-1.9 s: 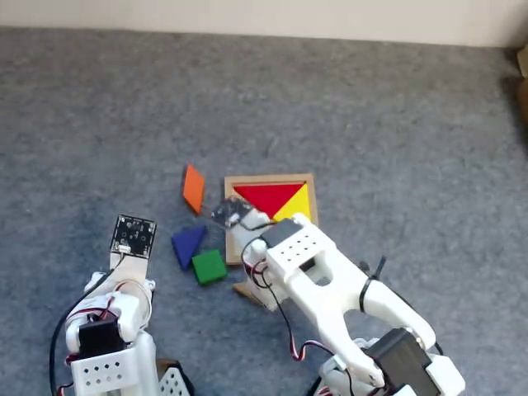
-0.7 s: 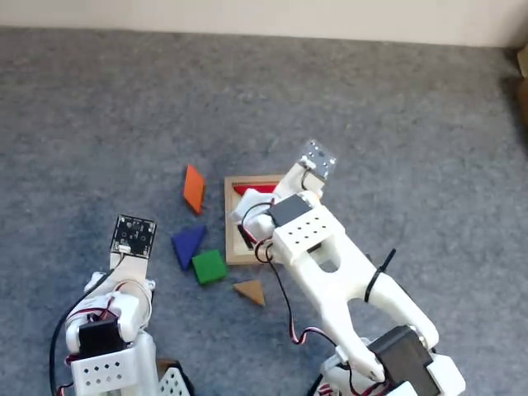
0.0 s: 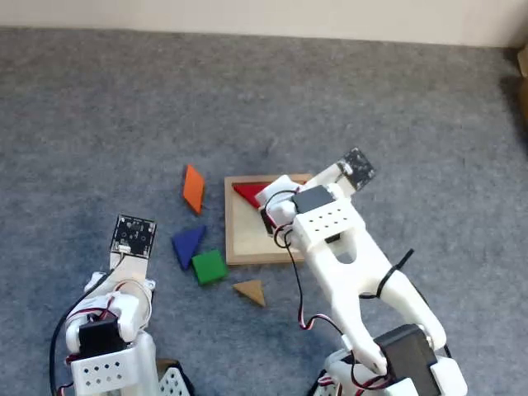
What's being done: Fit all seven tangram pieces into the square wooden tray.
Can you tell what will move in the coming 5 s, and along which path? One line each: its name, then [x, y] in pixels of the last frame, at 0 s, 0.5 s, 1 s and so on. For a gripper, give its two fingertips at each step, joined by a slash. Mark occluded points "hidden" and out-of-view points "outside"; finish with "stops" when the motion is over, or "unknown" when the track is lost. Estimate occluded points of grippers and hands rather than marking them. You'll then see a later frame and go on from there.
small light blue triangle: hidden hidden [266, 234] [259, 228] [257, 226] hidden hidden hidden hidden hidden [248, 223]
right gripper: [279, 220]/[289, 235] [274, 220]/[285, 235] [269, 220]/[281, 236] [264, 218]/[280, 235] [264, 219]/[282, 234] [261, 223]/[280, 229] [258, 225]/[274, 227] [255, 227]/[268, 227] [252, 228]/[262, 227] [252, 232]/[262, 231] [252, 237]/[262, 236]

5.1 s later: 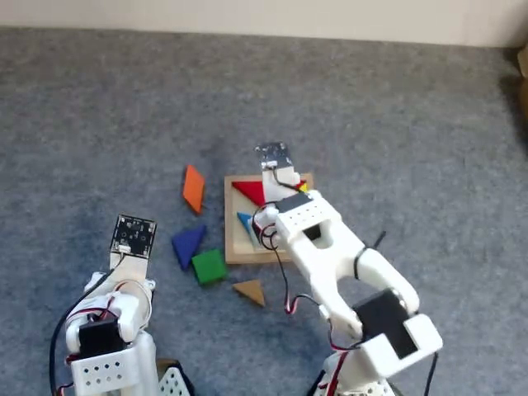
small light blue triangle: [248, 223] [241, 215] [239, 209] [239, 209] [239, 209] [239, 209] [239, 209] [239, 209] [239, 209] [239, 209] hidden
left gripper: [126, 273]/[133, 274] [126, 273]/[133, 274] [126, 273]/[133, 274] [126, 273]/[133, 274] [126, 273]/[133, 274] [126, 273]/[133, 274] [126, 273]/[133, 274] [124, 270]/[131, 271] [111, 252]/[119, 255] [157, 260]/[189, 288] [177, 257]/[202, 289]
right gripper: [252, 236]/[262, 234] [242, 223]/[252, 221] [250, 213]/[260, 211] [290, 222]/[300, 220] [321, 236]/[330, 235] [350, 251]/[359, 252] [365, 265]/[373, 267] [368, 278]/[376, 280] stops

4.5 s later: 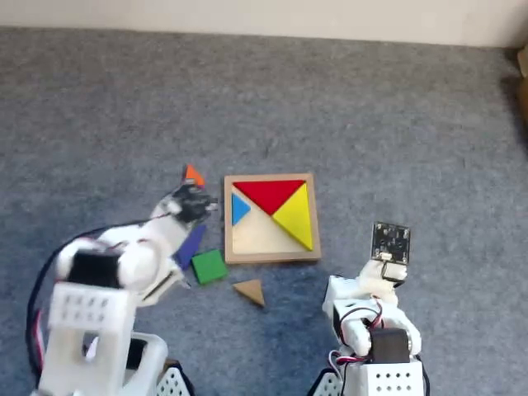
green square: [210, 267] [210, 268] [210, 269] [210, 261] hidden [258, 229] [262, 233] [264, 235] [255, 227] [252, 218] [252, 216]
left gripper: [157, 260]/[189, 288] [177, 257]/[202, 289] [198, 255]/[215, 289] [203, 247]/[217, 277] [221, 235]/[237, 261] [244, 223]/[262, 248] [249, 216]/[268, 242] [250, 212]/[269, 237] [240, 207]/[261, 229] [227, 198]/[251, 214] [220, 193]/[246, 206]

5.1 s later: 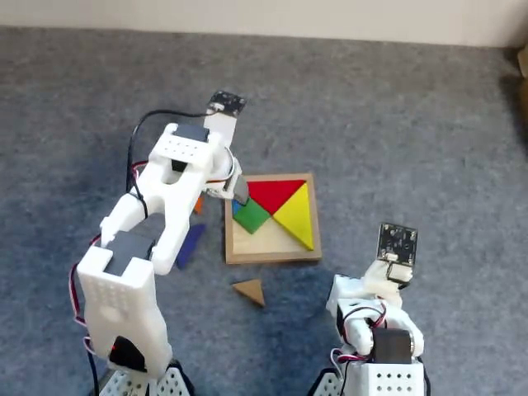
orange parallelogram: [193, 189] [193, 189] [193, 190] [191, 191] [188, 194] [187, 197] [187, 198] [187, 197] [187, 189] [182, 185] hidden
left gripper: [219, 192]/[245, 205] [188, 183]/[219, 189] [169, 181]/[203, 184] [168, 186]/[206, 192] [169, 190]/[207, 199] [174, 192]/[199, 200] [176, 193]/[203, 204] [177, 194]/[215, 210] [178, 191]/[207, 202] [173, 186]/[192, 192] [197, 201]/[213, 209]

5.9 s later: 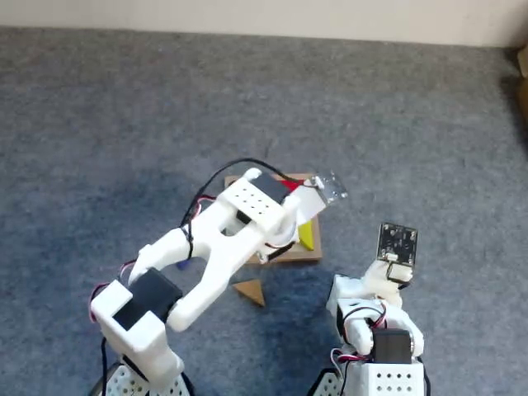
orange parallelogram: hidden hidden hidden [262, 239] hidden hidden [283, 243] [283, 243] [283, 243] hidden hidden
left gripper: [256, 238]/[266, 253] [254, 233]/[263, 247] [251, 228]/[260, 240] [253, 228]/[261, 238] [260, 235]/[268, 245] [268, 243]/[274, 251] [230, 225]/[251, 238] [193, 226]/[226, 244] [206, 245]/[233, 277] [233, 263]/[244, 305] [245, 272]/[248, 313]

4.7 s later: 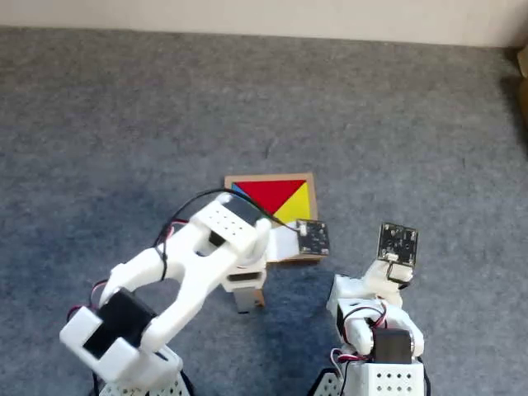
left gripper: [240, 269]/[244, 312] [248, 274]/[250, 314] [257, 275]/[256, 310] [259, 276]/[258, 307] [260, 282]/[258, 304] [260, 283]/[258, 304] [248, 249]/[254, 268] [254, 230]/[262, 248] [266, 212]/[275, 236] [263, 208]/[275, 240] [259, 204]/[271, 235]

